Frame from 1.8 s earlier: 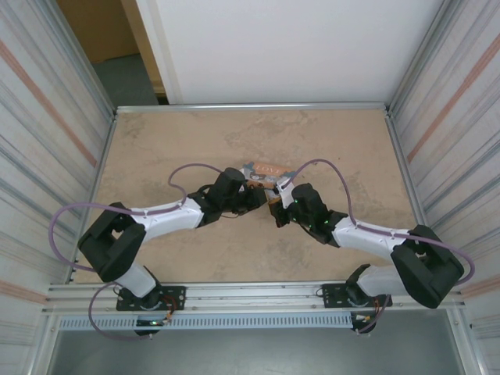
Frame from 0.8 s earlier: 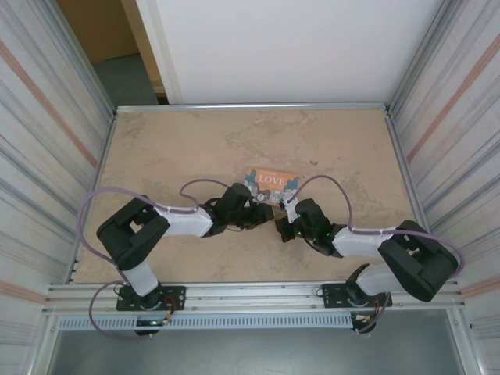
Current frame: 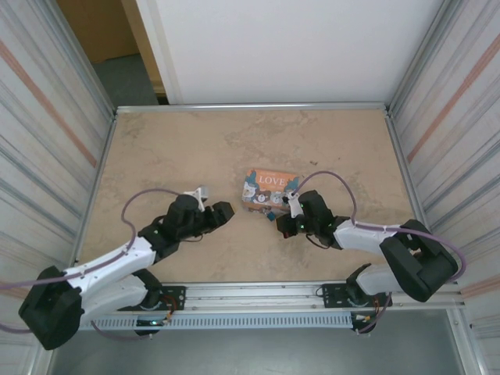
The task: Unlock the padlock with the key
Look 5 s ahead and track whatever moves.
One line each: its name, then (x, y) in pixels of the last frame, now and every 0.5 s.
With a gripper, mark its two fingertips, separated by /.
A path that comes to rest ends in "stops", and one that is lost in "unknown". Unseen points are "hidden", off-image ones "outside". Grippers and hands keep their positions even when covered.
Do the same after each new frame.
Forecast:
orange LOVE box: (270, 190) (270, 189) (266, 193) (266, 193) (266, 193) (266, 193) (266, 193) (267, 193) (265, 196) (260, 203) (256, 206)
small blue padlock: (270, 216) (267, 215) (263, 219) (262, 219) (262, 219) (262, 219) (262, 219) hidden (255, 216) (250, 214) (245, 215)
small silver key: (275, 222) (272, 221) (266, 226) (266, 226) (266, 226) (266, 226) (266, 226) (265, 226) (260, 226) (252, 223) (247, 223)
robot's left gripper: (226, 216)/(235, 211) (217, 229)/(226, 222) (221, 226)/(228, 218) (230, 229)/(236, 222) (245, 224)/(250, 217) (259, 225)/(261, 219) (265, 221)/(266, 217) (265, 219)/(265, 217) (259, 219)/(260, 218) (249, 214)/(250, 212) (245, 217)/(246, 216)
robot's right gripper: (276, 221)/(276, 221) (272, 221)/(272, 221) (268, 226)/(268, 226) (266, 226)/(266, 226) (266, 226)/(266, 226) (266, 226)/(266, 226) (266, 226)/(266, 226) (264, 224)/(267, 225) (271, 214)/(279, 214) (272, 221)/(286, 206) (263, 238)/(271, 220)

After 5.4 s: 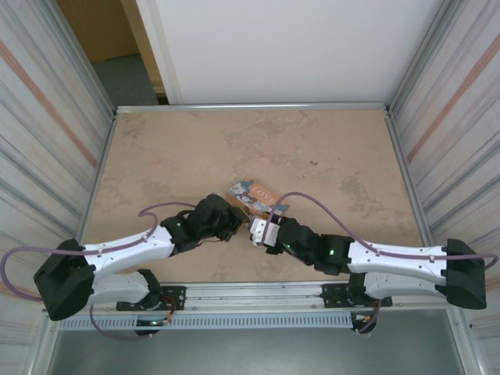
orange LOVE box: (257, 203) (257, 202) (257, 202) (257, 202) (257, 202) (258, 201) (261, 199) (265, 196) (270, 195) (276, 191) (282, 186)
small blue padlock: (245, 218) hidden hidden hidden hidden hidden hidden hidden hidden hidden (287, 210)
small silver key: (248, 225) hidden hidden hidden hidden hidden (252, 220) (262, 222) (268, 225) (278, 222) (291, 217)
robot's left gripper: (245, 219)/(247, 218) (245, 219)/(247, 218) (246, 220)/(247, 218) (246, 220)/(247, 218) (245, 219)/(246, 217) (246, 216)/(247, 214) (251, 215)/(252, 213) (261, 219)/(262, 217) (268, 223)/(269, 222) (260, 227)/(267, 219) (234, 211)/(246, 204)
robot's right gripper: (257, 228)/(261, 217) (249, 231)/(252, 223) (246, 230)/(248, 223) (248, 226)/(249, 222) (247, 224)/(247, 222) (249, 219)/(249, 219) (254, 217)/(254, 217) (265, 222)/(265, 222) (272, 227)/(272, 227) (282, 221)/(282, 221) (290, 219)/(290, 219)

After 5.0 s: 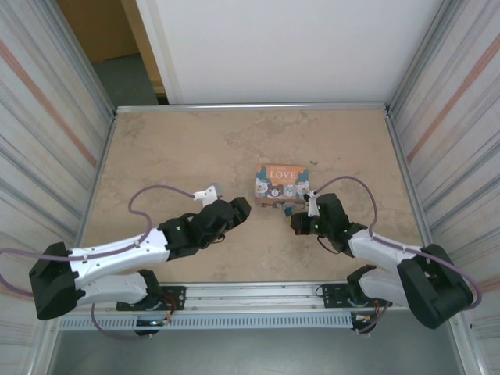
robot's left gripper: (234, 212)/(247, 204) (223, 212)/(236, 205) (212, 211)/(226, 203) (206, 211)/(222, 203) (213, 204)/(225, 196) (228, 198)/(238, 192) (247, 189)/(257, 183) (256, 192)/(265, 186) stops
robot's right gripper: (290, 219)/(290, 219) (291, 224)/(292, 225) (294, 223)/(303, 225) (289, 210)/(307, 215) (285, 204)/(302, 208) (284, 205)/(298, 208) (283, 206)/(296, 208) (284, 208)/(294, 209) stops

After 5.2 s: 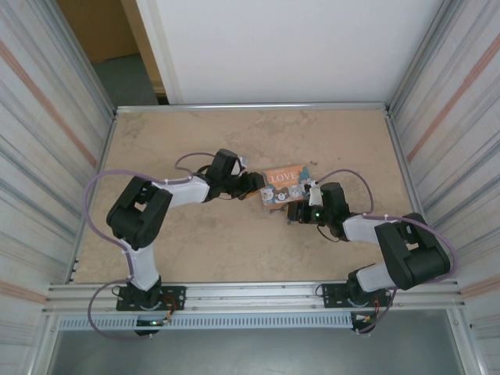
small blue padlock: (289, 216) (290, 216) (290, 216) (290, 215) (288, 215) (287, 214) (287, 214) (293, 213) (297, 213) (302, 209) (303, 210)
small silver key: (289, 223) (290, 223) (291, 223) (290, 222) (288, 221) (286, 220) (284, 221) (290, 220) (292, 218) (298, 214) (300, 216)
robot's left gripper: (257, 192)/(265, 187) (257, 192)/(265, 187) (257, 192)/(265, 187) (257, 192)/(265, 187) (257, 192)/(265, 187) (258, 191)/(266, 187) (257, 192)/(265, 187) (260, 195)/(268, 191) (264, 197)/(272, 193) (265, 199)/(273, 195) (260, 197)/(268, 193)
robot's right gripper: (287, 209)/(291, 209) (288, 209)/(291, 209) (289, 210)/(296, 210) (292, 211)/(297, 212) (290, 209)/(295, 210) (287, 208)/(290, 208) (287, 206)/(288, 206) (295, 206)/(295, 206) (300, 205)/(300, 205) (307, 200)/(307, 200) (314, 199)/(314, 199)

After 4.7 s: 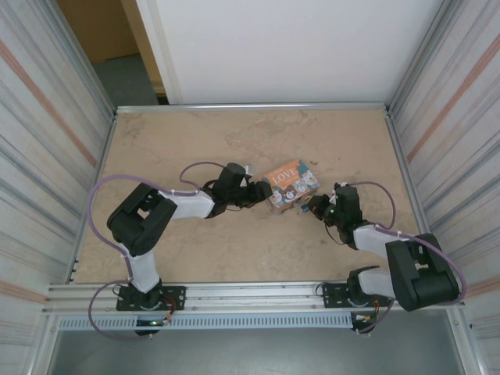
orange LOVE box: (291, 187) (285, 183) (279, 179) (276, 177) stops
small blue padlock: (304, 207) (303, 213) (302, 218) (296, 225) (284, 234) (273, 243) (266, 246) (262, 245) stops
small silver key: (300, 213) (300, 219) (299, 225) (295, 233) (284, 242) (272, 252) (266, 255) (263, 253) stops
robot's left gripper: (264, 199)/(272, 195) (254, 191)/(262, 187) (247, 181)/(255, 176) (229, 171)/(239, 168) (196, 196)/(209, 193) (182, 213)/(199, 210) (169, 218)/(190, 213) (162, 217)/(186, 214) (159, 212)/(185, 213) (158, 212)/(185, 213) (155, 211)/(183, 212)
robot's right gripper: (309, 201)/(309, 201) (315, 199)/(315, 199) (310, 205)/(310, 205) (294, 221)/(294, 221) (278, 235)/(278, 235) (268, 239)/(268, 239) (262, 240)/(262, 240) (260, 240)/(260, 240) (257, 238)/(257, 238) (255, 238)/(259, 238) (255, 236)/(261, 236)

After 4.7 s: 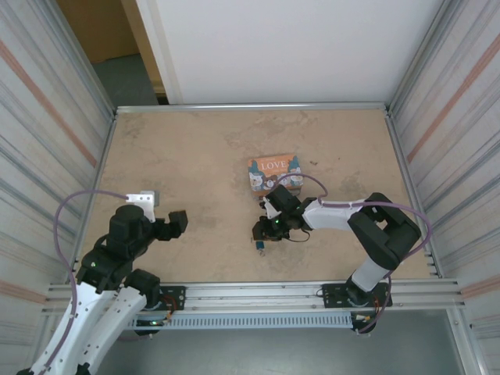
robot's left gripper: (157, 211)/(184, 212) (151, 210)/(180, 211) (148, 210)/(177, 210) (146, 210)/(175, 209) (144, 211)/(174, 208) (134, 205)/(161, 195) (129, 202)/(153, 189) (132, 194)/(158, 185) (139, 186)/(165, 181) (146, 175)/(173, 174) (151, 174)/(177, 174)
robot's right gripper: (254, 237)/(259, 238) (256, 234)/(263, 235) (260, 223)/(275, 224) (277, 206)/(296, 208) (302, 191)/(323, 197) (339, 179)/(365, 187) (354, 181)/(379, 191) (340, 178)/(365, 183) (336, 169)/(362, 172) stops

